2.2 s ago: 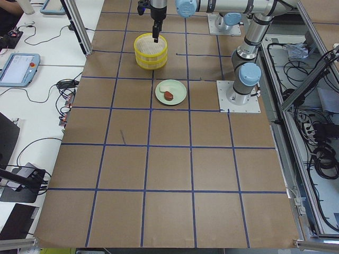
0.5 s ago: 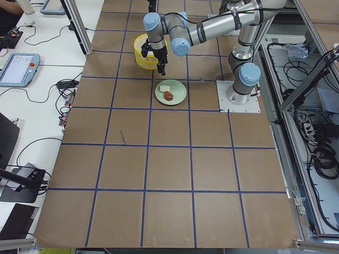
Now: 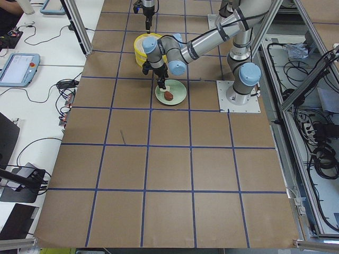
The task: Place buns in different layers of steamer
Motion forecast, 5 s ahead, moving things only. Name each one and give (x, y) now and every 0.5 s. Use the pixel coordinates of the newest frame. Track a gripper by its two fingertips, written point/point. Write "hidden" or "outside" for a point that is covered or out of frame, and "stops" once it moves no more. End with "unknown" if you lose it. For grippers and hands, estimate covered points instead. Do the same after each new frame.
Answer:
white bun: (165, 88) (161, 81) (157, 73) (152, 62) (150, 53) (149, 50) (149, 49) (149, 49) hidden hidden hidden
yellow steamer layer: (151, 48) (151, 47) (151, 46) (150, 42) (148, 21) (150, 9) (153, 3) (152, 10) (147, 30) (147, 38) (149, 44)
robot's left gripper: (165, 89)/(168, 78) (164, 91)/(166, 82) (161, 84)/(161, 83) (152, 62)/(153, 61) (151, 53)/(151, 52) (147, 47)/(147, 46) (147, 50)/(148, 41) (145, 59)/(146, 48) (158, 85)/(161, 74) (165, 96)/(168, 84) (167, 98)/(170, 87)
robot's right gripper: (149, 33)/(151, 26) (150, 37)/(152, 32) (152, 37)/(153, 36) (152, 32)/(152, 32) (151, 12)/(151, 12) outside outside (155, 3)/(155, 2) (151, 21)/(152, 21) (152, 34)/(153, 33) (153, 35)/(154, 34)

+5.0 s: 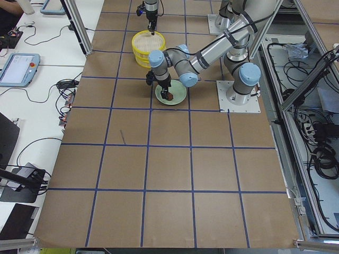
brown bun: (168, 96) (163, 86) (158, 76) (153, 66) (153, 58) (152, 52) (152, 50) (153, 49) (153, 49) (153, 49) (152, 45)
robot's left gripper: (168, 98)/(170, 87) (170, 97)/(171, 91) (161, 86)/(162, 85) (155, 65)/(155, 65) (154, 57)/(154, 56) (154, 52)/(155, 52) (155, 51)/(155, 50) stops

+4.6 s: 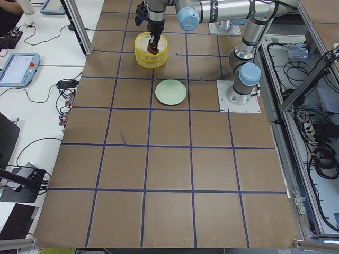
brown bun: (153, 49) (151, 44) (150, 39) (150, 41) (149, 41) (146, 35) (144, 29) (144, 25) (146, 31) (154, 42) (159, 46)
robot's left gripper: (155, 51)/(155, 50) (154, 47)/(155, 47) (152, 41)/(153, 40) (153, 42)/(153, 41) (152, 45)/(152, 44) (151, 41)/(152, 40) (145, 31)/(145, 30) (143, 30)/(145, 27) (142, 32)/(147, 22) (142, 31)/(147, 22) (145, 34)/(150, 24)
robot's right gripper: (152, 35)/(153, 32) (150, 35)/(152, 32) (149, 34)/(150, 31) (146, 30)/(147, 27) (147, 11)/(149, 9) outside outside outside stops

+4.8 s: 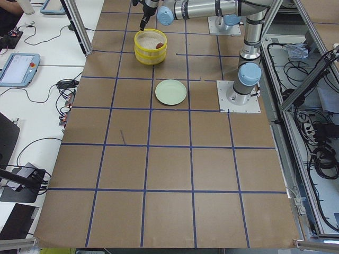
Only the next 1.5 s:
robot's left gripper: (142, 31)/(147, 21) (155, 44)/(157, 32) (162, 52)/(162, 40) (161, 53)/(161, 41)

